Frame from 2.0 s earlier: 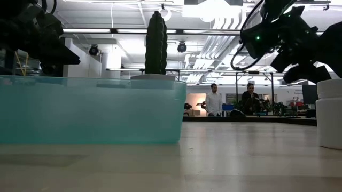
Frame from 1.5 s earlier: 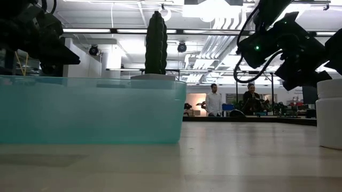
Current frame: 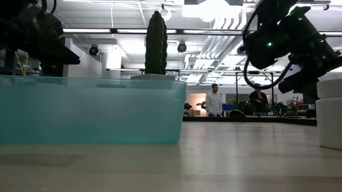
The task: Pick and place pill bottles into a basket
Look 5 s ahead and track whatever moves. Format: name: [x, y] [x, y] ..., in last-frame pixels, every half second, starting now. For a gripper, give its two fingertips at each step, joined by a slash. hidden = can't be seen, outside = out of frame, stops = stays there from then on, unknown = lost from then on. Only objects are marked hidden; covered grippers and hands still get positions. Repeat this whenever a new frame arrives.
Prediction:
robot's right gripper: outside/[338, 108] outside/[331, 111] outside/[339, 111] outside outside outside outside outside outside outside outside/[331, 130]

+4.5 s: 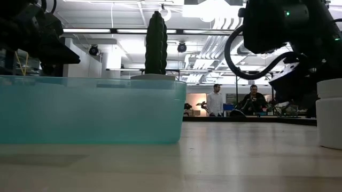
wide white lidded jar: [332, 114] [328, 114] [324, 114] stops
robot's right gripper: outside outside/[331, 130] outside/[338, 107] outside outside outside outside outside outside outside outside

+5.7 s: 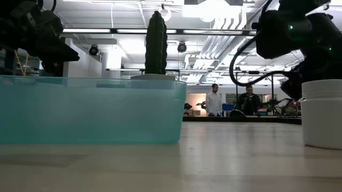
white pill bottle: hidden [294, 99] [260, 80] [202, 47] [160, 18] hidden hidden hidden hidden hidden hidden
robot's left gripper: [80, 60]/[78, 55] [80, 60]/[78, 55] [80, 60]/[78, 55] [80, 60]/[78, 55] [80, 60]/[78, 55] [80, 60]/[78, 54] [86, 33]/[83, 26] [87, 25]/[84, 17] outside outside outside
robot's right gripper: outside [336, 115]/[333, 115] [261, 103]/[267, 106] [185, 54]/[194, 69] [149, 14]/[154, 31] outside outside outside outside outside outside

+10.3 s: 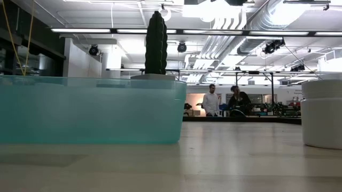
white pill bottle: hidden hidden hidden hidden hidden hidden [69, 13] [53, 31] [59, 48] [69, 63] [86, 77]
robot's left gripper: outside outside outside outside outside [74, 6]/outside [57, 23]/[45, 2] [40, 41]/[26, 23] [48, 48]/[36, 30] [57, 71]/[45, 55] [73, 83]/[62, 70]
robot's right gripper: outside outside outside outside/[178, 8] [180, 22]/[191, 41] [204, 57]/[215, 67] [230, 72]/[239, 68] [226, 77]/[238, 72] [216, 78]/[229, 74] stops

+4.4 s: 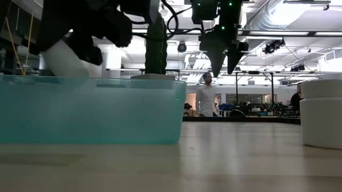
white pill bottle: [64, 61] [90, 74] [72, 87] [67, 97] [60, 109] [56, 114] stops
robot's left gripper: [53, 68]/[41, 51] [78, 79]/[67, 64] [61, 87]/[49, 77] [58, 87]/[44, 75] [62, 90]/[46, 76] [87, 63]/[72, 43] [124, 14]/outside [119, 5]/outside [119, 8]/outside [116, 6]/outside [88, 11]/outside
robot's right gripper: [215, 78]/[229, 75] [215, 78]/[228, 75] [214, 78]/[228, 75] [212, 78]/[225, 75] [212, 78]/[225, 75] [212, 77]/[225, 76] [212, 77]/[225, 77] [203, 73]/[218, 77] [172, 43]/[187, 63] outside/[158, 28] outside/[166, 8]

